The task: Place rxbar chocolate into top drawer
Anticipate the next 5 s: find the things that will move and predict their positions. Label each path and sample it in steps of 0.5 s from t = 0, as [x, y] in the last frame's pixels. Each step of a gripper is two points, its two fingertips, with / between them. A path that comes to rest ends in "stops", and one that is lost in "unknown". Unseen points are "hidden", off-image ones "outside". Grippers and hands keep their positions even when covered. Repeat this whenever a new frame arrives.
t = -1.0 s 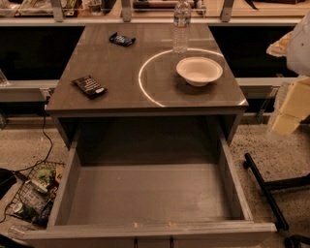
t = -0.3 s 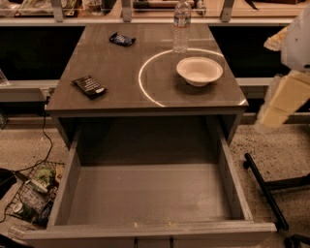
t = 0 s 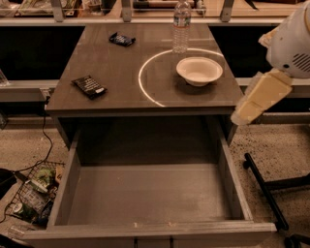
robot gripper: [235, 120]/[260, 41] [207, 121]/[244, 55] [178, 119]/[219, 65] [166, 106]/[210, 53] [154, 93]/[202, 40] [141, 91]/[190, 43] [118, 90]/[170, 47] [104, 89]/[156, 49] [90, 88]/[142, 50] [78, 92]/[129, 57] [73, 95]/[122, 64]

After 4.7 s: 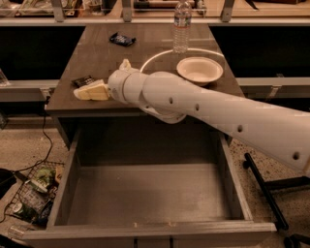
black chocolate rxbar: [89, 87] [89, 87] [89, 87] [89, 87] [88, 86] [87, 86] [86, 84] [88, 77] [95, 80] [110, 103] [128, 137]
robot gripper: [76, 93]/[125, 61] [71, 96]/[120, 66] [67, 101]/[115, 71] [69, 99]/[109, 73] [74, 93]/[101, 76] [78, 89]/[93, 78] [77, 87]/[93, 77] [80, 81]/[95, 70] [89, 85]/[102, 71] [105, 110]/[115, 93] [124, 145]/[132, 126]

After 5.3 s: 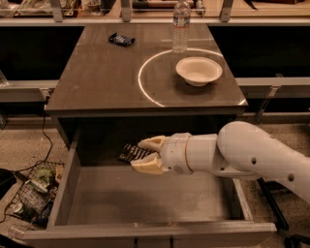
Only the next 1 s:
black chocolate rxbar: [138, 155] [133, 166] [128, 177]
robot gripper: [132, 163]/[139, 144] [128, 173]/[136, 156] [124, 182]/[132, 167]

